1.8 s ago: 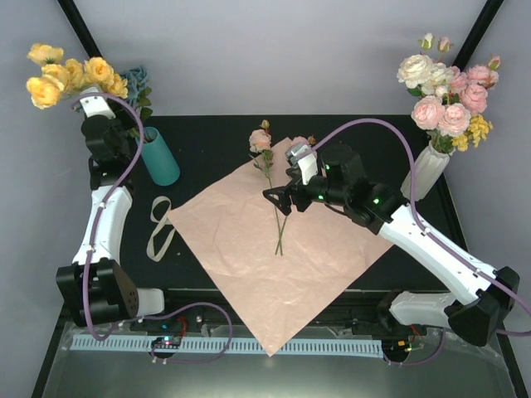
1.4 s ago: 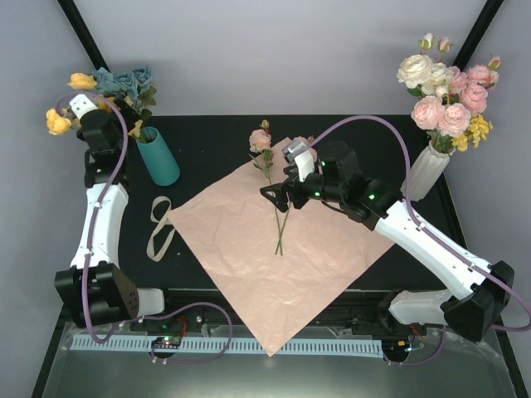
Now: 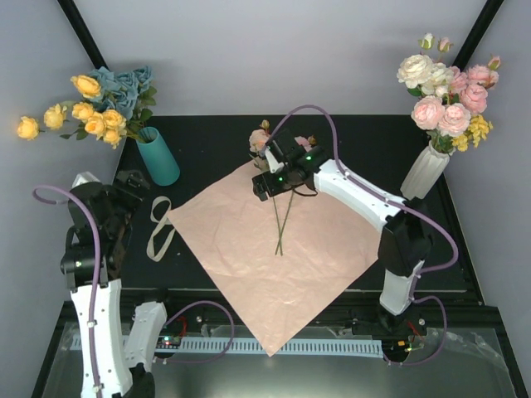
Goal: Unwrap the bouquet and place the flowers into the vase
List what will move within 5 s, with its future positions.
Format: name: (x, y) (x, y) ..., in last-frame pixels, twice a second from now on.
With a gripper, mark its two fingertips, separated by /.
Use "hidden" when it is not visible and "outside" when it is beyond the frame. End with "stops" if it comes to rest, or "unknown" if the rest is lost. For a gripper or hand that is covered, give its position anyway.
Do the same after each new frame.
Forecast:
peach rose stem: (266, 167) (266, 167) (266, 167) (264, 167) (255, 157) (237, 122) (218, 95) (194, 114) (186, 119) (177, 111) (146, 66)
robot's left gripper: (120, 201)/(138, 172) (130, 213)/(158, 193) (134, 211)/(163, 194) (137, 207)/(166, 191) (142, 197)/(171, 185) (172, 173)/(189, 167) (192, 144)/(201, 140) (193, 113)/(201, 112) (191, 104)/(192, 104) (184, 101)/(185, 101) (150, 51)/(152, 51)
robot's right gripper: (256, 192)/(281, 182) (267, 208)/(282, 202) (270, 211)/(279, 208) (275, 209)/(276, 208) (272, 190)/(272, 190) (264, 171)/(265, 171) (258, 178)/(258, 177) (246, 192)/(247, 191) (243, 194)/(243, 193) (236, 202)/(254, 175) (260, 196)/(286, 174)

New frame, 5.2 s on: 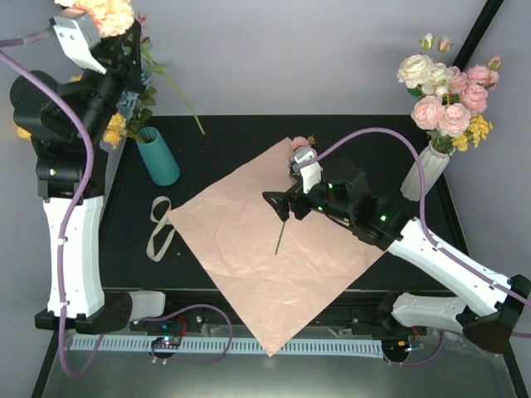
peach rose stem: (128, 40) (114, 34) (104, 46) (102, 44) (107, 52) (116, 65) (123, 77) (137, 84) stops
robot's left gripper: (133, 23)/(135, 23) (110, 16)/(113, 16) (95, 34)/(97, 33) (94, 28)/(96, 27) (112, 56)/(114, 56) (124, 63)/(126, 62) (127, 68)/(137, 67) (123, 80)/(160, 77) (116, 87)/(154, 83) (97, 94)/(140, 83) (110, 162)/(151, 154)
robot's right gripper: (264, 194)/(290, 173) (266, 197)/(292, 175) (273, 201)/(299, 177) (274, 202)/(300, 178) (273, 203)/(299, 179) (273, 204)/(299, 180) (276, 204)/(303, 179) (273, 205)/(299, 180) (268, 199)/(294, 175) (265, 180)/(296, 167) (277, 175)/(300, 174)

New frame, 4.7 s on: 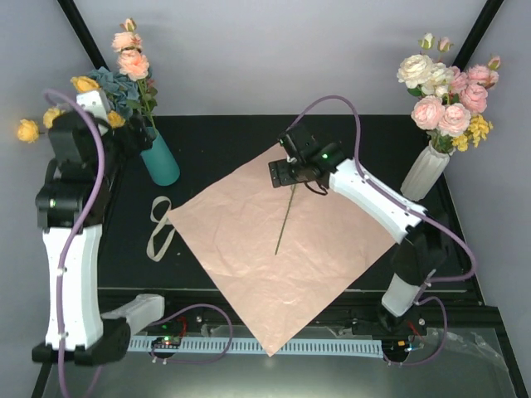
pink rose stem: (296, 179) (296, 179) (295, 179) (294, 179) (289, 171) (279, 150) (268, 129) (257, 131) (245, 139) (227, 136) (208, 133)
robot's left gripper: (98, 129)/(140, 118) (121, 179)/(161, 173) (131, 183)/(169, 179) (136, 180)/(174, 178) (137, 180)/(175, 178) (136, 186)/(171, 180) (148, 201)/(179, 193) (192, 179)/(205, 178) (215, 162)/(224, 165) (224, 151)/(232, 155) (223, 146)/(224, 146)
robot's right gripper: (274, 174)/(302, 169) (283, 186)/(299, 185) (289, 195)/(299, 195) (294, 196)/(295, 196) (293, 195)/(295, 195) (276, 154)/(277, 154) (266, 157)/(267, 157) (281, 167)/(281, 167) (265, 196)/(265, 195) (253, 203)/(253, 202) (245, 207)/(251, 190)

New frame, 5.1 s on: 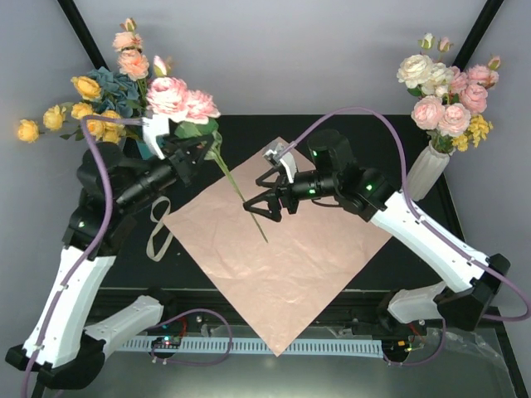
pink rose stem: (202, 133) (112, 68) (121, 65) (118, 58) (125, 71) (132, 92) (137, 109) (138, 113) stops
robot's left gripper: (209, 136)/(211, 136) (122, 68)/(125, 68) (114, 62)/(117, 62) (110, 52)/(113, 51) (111, 58)/(117, 57) (101, 79)/(139, 68) (105, 136)/(140, 120) (110, 186)/(146, 170) (132, 212)/(167, 203) (141, 198)/(175, 196) (145, 194)/(178, 192)
robot's right gripper: (245, 207)/(257, 183) (257, 199)/(277, 176) (263, 202)/(284, 180) (266, 207)/(288, 185) (266, 209)/(289, 187) (265, 209)/(288, 188) (265, 211)/(287, 191) (273, 206)/(299, 188) (308, 184)/(342, 169) (341, 200)/(377, 191) (340, 201)/(375, 194)

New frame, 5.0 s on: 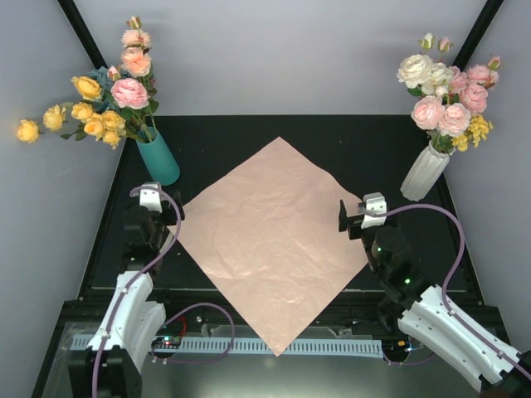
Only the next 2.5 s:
robot's left gripper: (144, 194)/(178, 192) (151, 191)/(183, 190) (166, 178)/(196, 181) stops
robot's right gripper: (341, 201)/(376, 195) (334, 198)/(367, 195) (340, 196)/(373, 194) (361, 186)/(395, 188) (357, 182)/(389, 183) (361, 186)/(392, 185)

